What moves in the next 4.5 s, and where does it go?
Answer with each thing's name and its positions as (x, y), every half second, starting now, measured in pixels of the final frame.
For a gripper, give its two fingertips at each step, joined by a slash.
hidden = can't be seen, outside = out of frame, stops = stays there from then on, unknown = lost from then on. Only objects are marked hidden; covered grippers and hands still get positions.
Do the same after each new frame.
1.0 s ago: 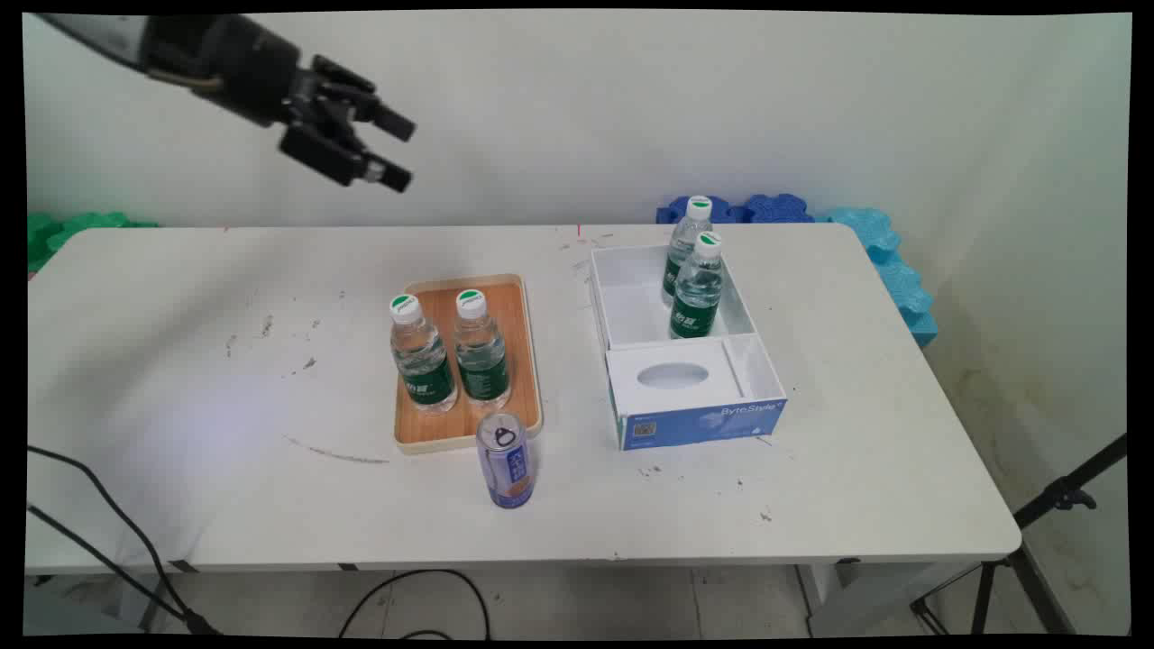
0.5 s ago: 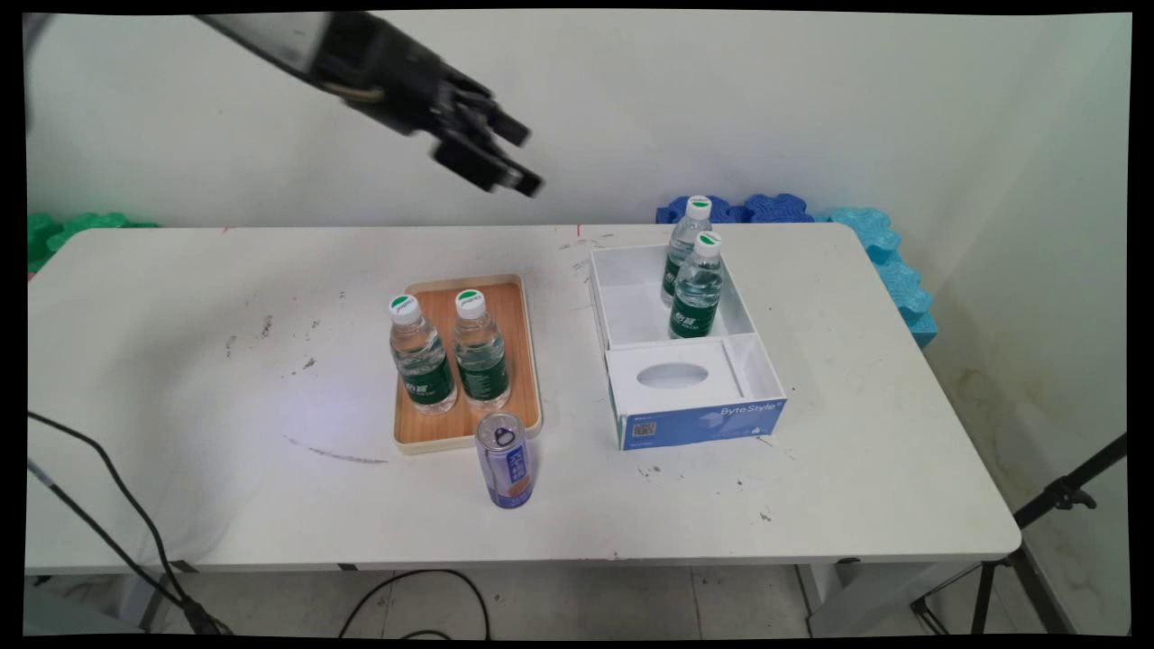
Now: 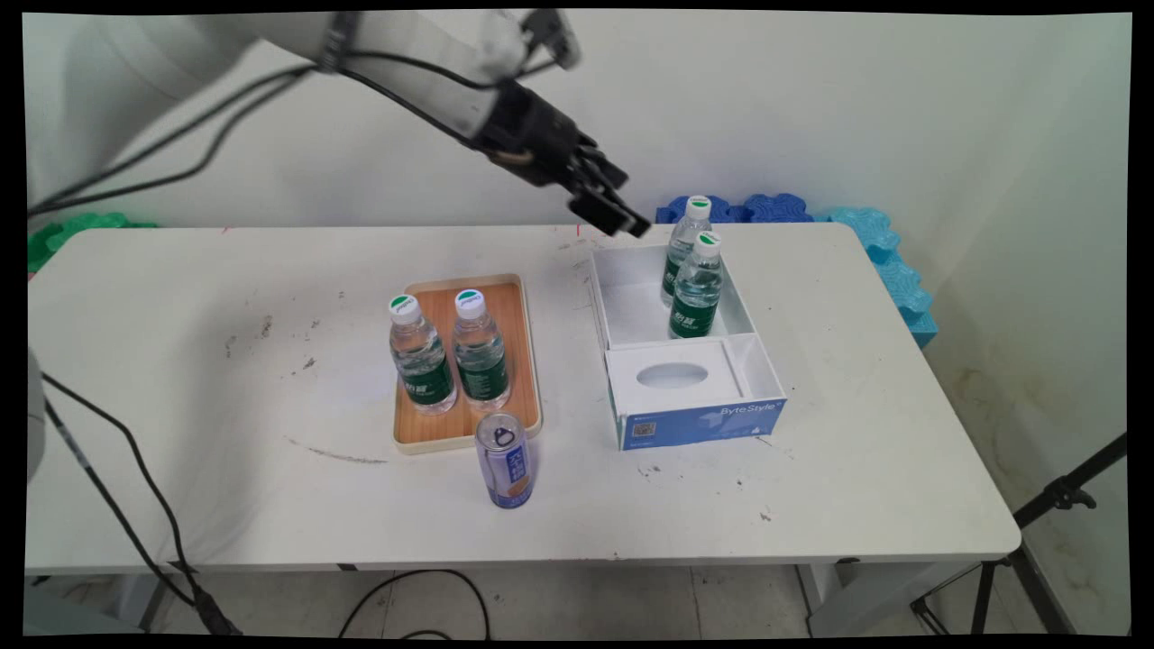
water bottle with green label: (698, 288) (698, 288) (698, 288) (696, 285) (701, 279) (670, 231) (588, 229) (493, 237) (471, 261) (476, 278)
black robot gripper: (646, 229)/(624, 180) (688, 265)/(667, 220) (710, 287)/(691, 243) (720, 293)/(705, 258) (725, 285)/(710, 258) (692, 231)/(680, 202) (607, 228)/(599, 200) (509, 237)/(506, 210) (487, 261)/(485, 234) (492, 278)/(490, 251)

